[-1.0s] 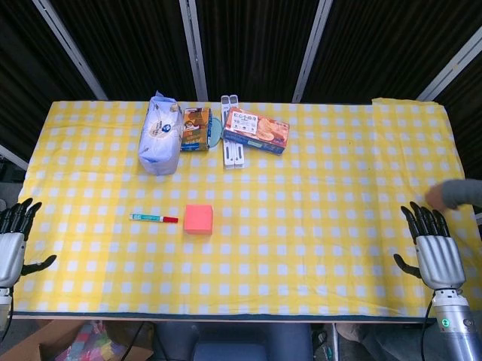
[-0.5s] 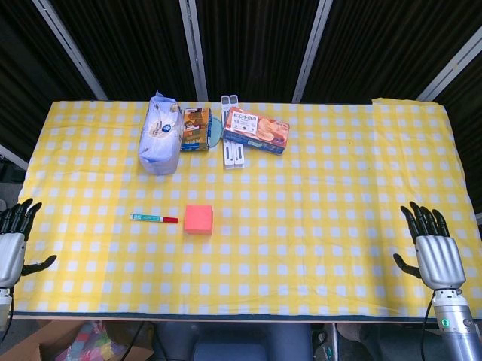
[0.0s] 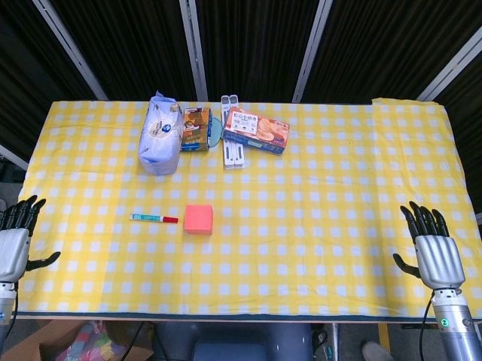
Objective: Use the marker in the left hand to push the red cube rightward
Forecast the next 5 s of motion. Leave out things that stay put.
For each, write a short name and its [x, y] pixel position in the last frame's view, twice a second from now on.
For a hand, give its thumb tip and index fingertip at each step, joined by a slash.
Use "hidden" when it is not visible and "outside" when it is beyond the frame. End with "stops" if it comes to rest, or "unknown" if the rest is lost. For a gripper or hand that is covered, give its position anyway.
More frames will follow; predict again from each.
green marker with red cap: [154, 218] [154, 218] [154, 218] [154, 218] [154, 217] [159, 217] [187, 219] [190, 220] [199, 223] [227, 227] [229, 223]
red cube: [199, 220] [199, 220] [199, 220] [199, 220] [199, 220] [199, 220] [224, 224] [231, 226] [236, 228] [264, 234] [270, 235]
left robot hand: [59, 253]/[44, 200] [91, 229]/[89, 202] [123, 222]/[123, 203] [141, 222]/[142, 207] [145, 221]/[146, 214] [150, 220]/[151, 213] [179, 222]/[180, 215] [181, 223]/[182, 216] [191, 226]/[192, 218] [218, 229]/[220, 222] [219, 226]/[221, 218]

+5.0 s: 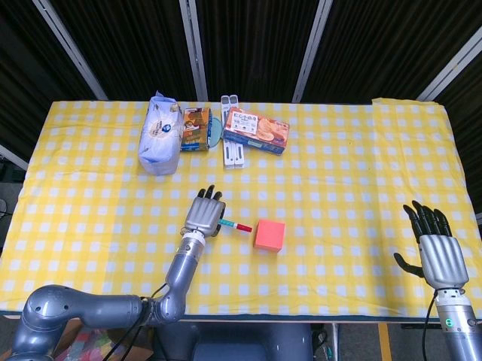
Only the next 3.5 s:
green marker with red cap: [229, 223] [238, 227] [255, 231] [262, 233] [219, 213] [163, 212] [155, 221] [156, 223]
red cube: [270, 235] [274, 237] [290, 241] [300, 245] stops
left robot hand: [219, 226]/[221, 218] [228, 229]/[230, 221] [244, 232]/[247, 225] [251, 234]/[254, 227] [210, 215]/[211, 208] [154, 216]/[154, 208] [141, 224]/[142, 207] [123, 227]/[123, 181]

